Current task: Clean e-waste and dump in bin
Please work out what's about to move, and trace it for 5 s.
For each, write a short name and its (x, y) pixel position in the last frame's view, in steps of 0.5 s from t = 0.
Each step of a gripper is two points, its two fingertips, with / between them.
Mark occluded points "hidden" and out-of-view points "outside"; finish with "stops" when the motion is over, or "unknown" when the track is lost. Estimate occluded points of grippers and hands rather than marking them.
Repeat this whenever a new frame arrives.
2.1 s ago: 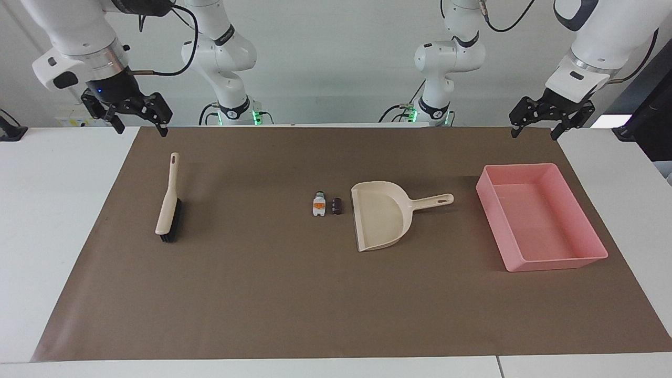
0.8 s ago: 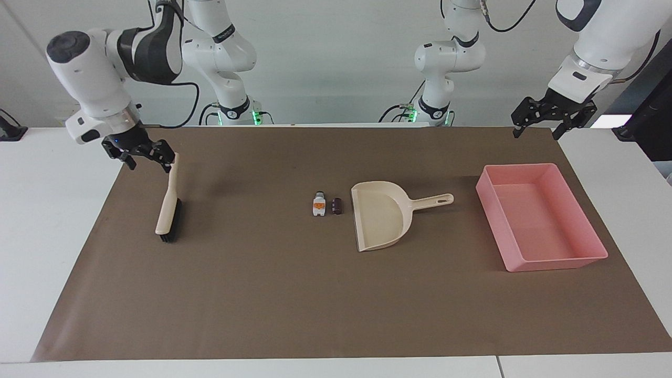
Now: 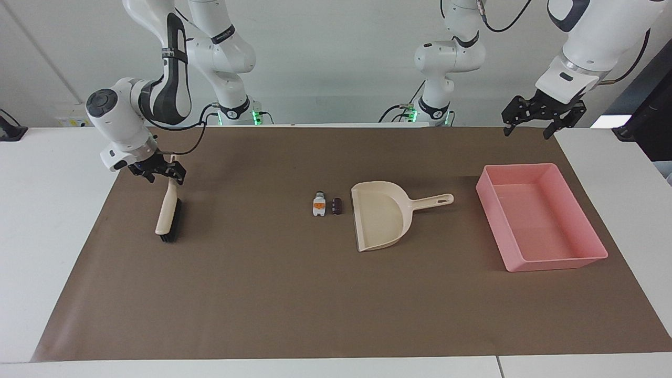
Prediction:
beige hand brush: (169, 201) (169, 201) (168, 201) (184, 201) (221, 200) (266, 197) (278, 197) (289, 196) (299, 194) (329, 189) (367, 186)
small white labelled electronic part: (319, 204) (319, 204) (319, 204) (319, 204) (319, 204) (319, 204) (319, 204) (319, 204) (319, 204) (340, 200) (379, 193)
small black electronic part: (336, 206) (336, 206) (336, 206) (336, 206) (336, 206) (336, 206) (336, 206) (336, 206) (336, 206) (350, 207) (394, 210)
robot's left gripper: (511, 132)/(548, 134) (510, 127)/(547, 130) (464, 129)/(498, 144) (447, 153)/(468, 176) (427, 174)/(438, 199) (417, 190)/(426, 214) (416, 192)/(425, 215) (418, 201)/(421, 209) (419, 200)/(422, 209) (413, 193)/(415, 202) (414, 194)/(416, 202)
robot's right gripper: (153, 181)/(180, 183) (160, 180)/(184, 181) (171, 181)/(179, 181) (174, 178)/(182, 177) (220, 177)/(228, 177) (269, 174)/(277, 174) (274, 174)/(282, 175) (283, 175)/(291, 175) (290, 173)/(297, 173) (322, 166)/(329, 165) (362, 162)/(369, 161)

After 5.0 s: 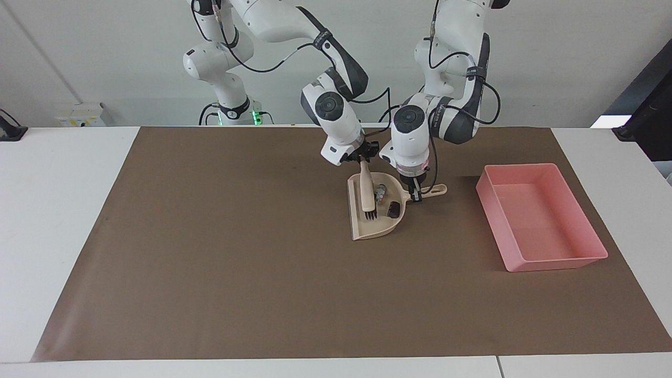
beige hand brush: (368, 186) (364, 183) (306, 182) (232, 195) (176, 200) (164, 201) stops
beige dustpan: (384, 205) (383, 204) (385, 205) (413, 204) (476, 197) (545, 197) (588, 211) (605, 211) (602, 199) (602, 195) (604, 194)
small white labelled electronic part: (379, 193) (380, 196) (382, 197) (409, 197) (472, 190) (541, 188) (587, 199) (582, 200) (525, 216) (510, 220) (510, 220)
small black electronic part: (394, 210) (392, 209) (395, 212) (422, 213) (485, 209) (556, 206) (604, 215) (590, 219) (536, 240) (531, 254) (533, 256)
robot's left gripper: (414, 194)/(416, 202) (413, 195)/(414, 204) (412, 199)/(413, 208) (435, 200)/(437, 209) (514, 190)/(519, 200) (582, 184)/(589, 193) (636, 191)/(644, 200) (652, 182)/(661, 191) (649, 162)/(657, 171) (646, 152)/(655, 161) (648, 152)/(657, 161)
robot's right gripper: (361, 162)/(368, 161) (359, 158)/(366, 157) (315, 151)/(323, 151) (225, 174)/(234, 174) (170, 178)/(178, 178) (164, 178)/(172, 178) (162, 180)/(170, 180) (164, 183)/(172, 183) (137, 189)/(167, 189) (130, 172)/(166, 177) (122, 133)/(159, 141)

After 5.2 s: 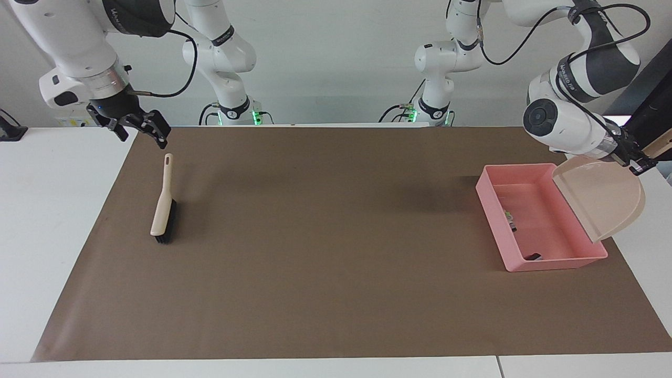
beige dustpan: (605, 193) (565, 192) (493, 197) (427, 201) (396, 206) (386, 209) stops
robot's left gripper: (648, 151)/(657, 160) (610, 163)/(617, 172) (538, 180)/(543, 190) (465, 193)/(467, 202) (420, 198)/(421, 206) (417, 200)/(419, 208) (418, 192)/(423, 214) (442, 176)/(455, 201) (480, 165)/(503, 188) (493, 156)/(524, 172) (484, 159)/(517, 157)

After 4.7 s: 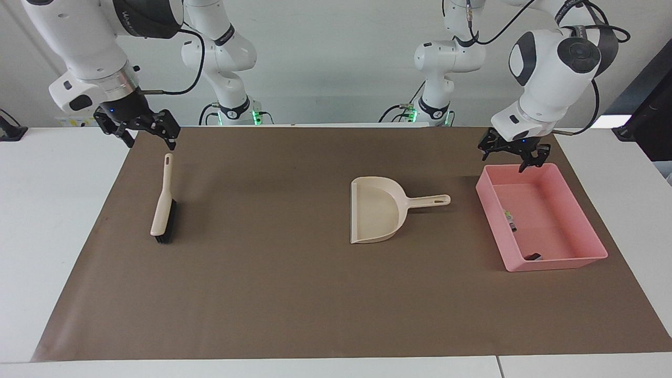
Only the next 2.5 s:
robot's left gripper: (487, 158)/(521, 167) (490, 155)/(523, 152) (500, 138)/(535, 136) (495, 138)/(531, 138) stops

